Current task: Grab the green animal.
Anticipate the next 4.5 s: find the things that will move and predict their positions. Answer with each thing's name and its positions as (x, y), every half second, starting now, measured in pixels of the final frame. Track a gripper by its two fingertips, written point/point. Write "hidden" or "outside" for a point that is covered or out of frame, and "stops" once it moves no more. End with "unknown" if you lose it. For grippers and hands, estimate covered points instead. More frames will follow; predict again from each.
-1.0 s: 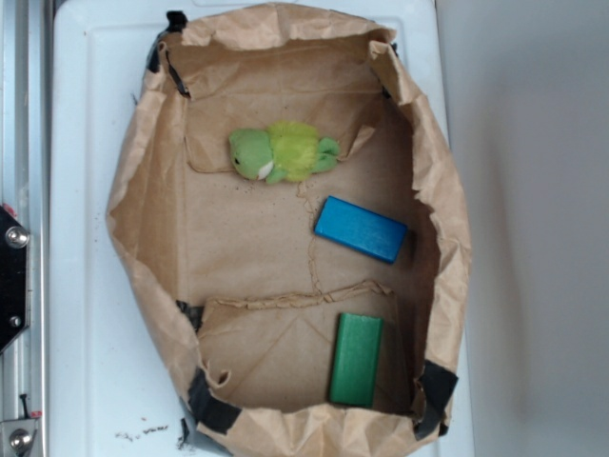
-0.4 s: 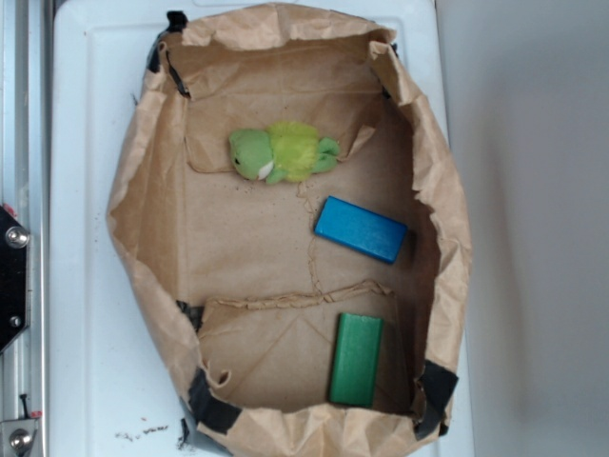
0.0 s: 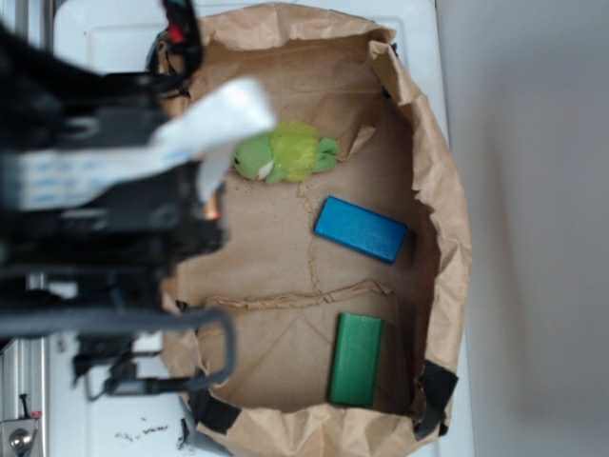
green plush frog: (284, 152) hidden hidden (284, 152) (284, 152) (283, 153) (281, 154) (279, 155) (177, 211) (226, 233)
robot's right gripper: (168, 168)/(173, 300) (267, 134)/(264, 242) (297, 117)/(292, 216) (300, 99)/(303, 192) (312, 100)/(314, 188) (323, 116)/(323, 198) (324, 129)/(322, 186) (320, 141)/(320, 191) (242, 193)/(236, 254) (282, 224)/(280, 297)

